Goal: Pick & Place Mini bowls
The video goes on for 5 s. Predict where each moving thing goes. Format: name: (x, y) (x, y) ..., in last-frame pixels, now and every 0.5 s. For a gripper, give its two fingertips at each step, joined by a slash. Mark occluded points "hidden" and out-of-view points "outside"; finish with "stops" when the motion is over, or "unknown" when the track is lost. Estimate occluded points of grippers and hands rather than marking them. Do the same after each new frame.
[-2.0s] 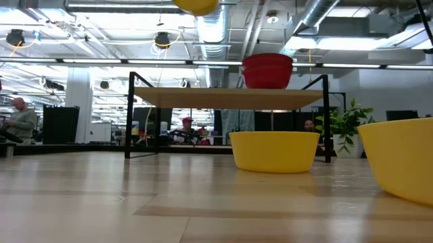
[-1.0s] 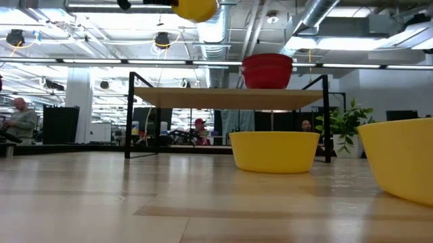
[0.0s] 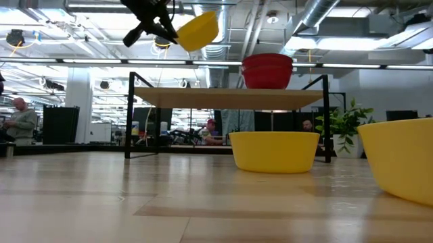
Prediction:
yellow mini bowl: (197, 31) (195, 33) (196, 51) (192, 65) (194, 71) (196, 78) (197, 80) stops
robot's left gripper: (180, 45)/(180, 45) (174, 40)/(174, 40) (174, 60)/(174, 60) (171, 74)/(171, 74) (175, 78)/(175, 78) (175, 79)/(175, 79) (174, 83)/(175, 83) (173, 83)/(176, 82) (169, 77)/(177, 75) (190, 11)/(196, 4) (199, 7)/outside

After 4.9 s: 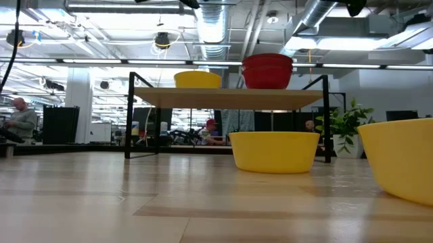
yellow mini bowl: (410, 161) (410, 161) (410, 161) (410, 161) (410, 161) (410, 161) (405, 140) (391, 79) (355, 35) (287, 18) (219, 1)
robot's left gripper: (198, 10)/(205, 2) (172, 9)/(177, 2) (149, 14)/(152, 6) (145, 23)/(148, 15) (145, 22)/(148, 15) (145, 22)/(148, 15) (145, 22)/(147, 14) (144, 20)/(147, 12) (146, 13)/(149, 3) outside outside
robot's right gripper: outside outside outside outside outside outside outside outside (314, 36)/(314, 36) outside outside

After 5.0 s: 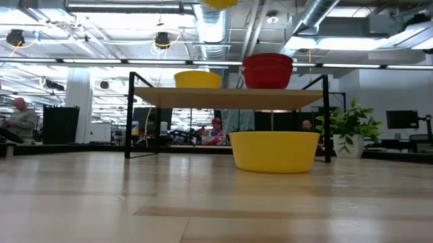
yellow mini bowl: (219, 1) (205, 5) (203, 4) (204, 5) (201, 5) (203, 4) (195, 14) (195, 19) (199, 27) (188, 25) (188, 28)
robot's left gripper: outside outside (182, 14)/(189, 9) (184, 13)/(188, 11) (184, 11)/(184, 11) (187, 8)/(188, 8) (181, 18)/(181, 18) (182, 32)/(182, 32) (187, 50)/(187, 50) (170, 43)/(170, 43) (183, 37)/(183, 37)
robot's right gripper: outside outside outside outside outside outside outside outside (273, 3)/(275, 4) outside outside

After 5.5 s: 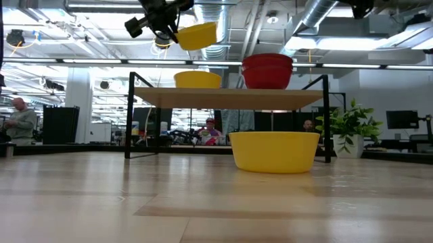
yellow mini bowl: (196, 36) (200, 59) (194, 66) (195, 68) (197, 71) (198, 74) (197, 76) stops
robot's left gripper: (178, 45)/(178, 45) (180, 65)/(180, 65) (171, 68)/(172, 68) (175, 71)/(175, 70) (176, 72)/(176, 72) (176, 75)/(176, 75) (176, 75)/(176, 75) (173, 75)/(178, 74) (169, 54)/(175, 51) (183, 61)/(186, 60) (177, 66)/(178, 65)
robot's right gripper: outside (337, 5)/(332, 10) (345, 3)/(340, 8) stops

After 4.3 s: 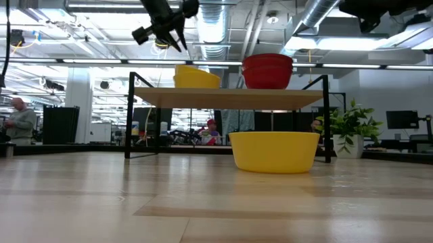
robot's left gripper: (181, 53)/(185, 51) (178, 67)/(180, 66) (185, 61)/(185, 61) (186, 76)/(186, 75) (188, 70)/(188, 69) (184, 79)/(184, 79) (194, 39)/(195, 39) outside (222, 51)/(223, 50) (158, 85)/(158, 85) (131, 75)/(131, 75)
robot's right gripper: (345, 3)/(340, 9) (345, 5)/(340, 11) (345, 5)/(340, 11) (345, 5)/(340, 11) (344, 4)/(340, 11) (344, 4)/(339, 10) (344, 4)/(339, 10) (343, 5)/(338, 11) (343, 4)/(339, 11) outside outside

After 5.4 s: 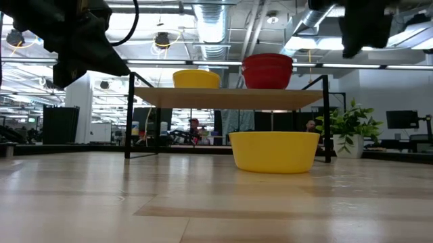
yellow mini bowl: (274, 152) (274, 152) (274, 152) (274, 152) (274, 152) (280, 146) (294, 95) (235, 10) hidden hidden hidden
robot's left gripper: (127, 74)/(127, 74) (128, 73)/(128, 73) (127, 75)/(129, 71) (127, 76)/(130, 69) (128, 76)/(131, 69) (129, 75)/(132, 68) (131, 72)/(133, 65) (155, 30)/(157, 20) outside outside outside
robot's right gripper: (347, 48)/(347, 57) (315, 72)/(328, 87) (311, 107)/(332, 121) (301, 122)/(321, 135) (303, 144)/(320, 154) (304, 155)/(312, 160) (312, 126)/(312, 127) (250, 22)/(250, 22) outside outside outside

